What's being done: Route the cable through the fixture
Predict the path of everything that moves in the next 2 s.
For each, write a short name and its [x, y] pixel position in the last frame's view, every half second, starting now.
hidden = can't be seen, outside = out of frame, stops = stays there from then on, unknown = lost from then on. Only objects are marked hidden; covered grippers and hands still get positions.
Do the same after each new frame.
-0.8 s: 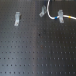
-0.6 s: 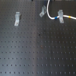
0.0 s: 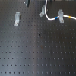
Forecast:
white cable with colored tape: [55, 19] [54, 18] [54, 18] [55, 17] [55, 17]

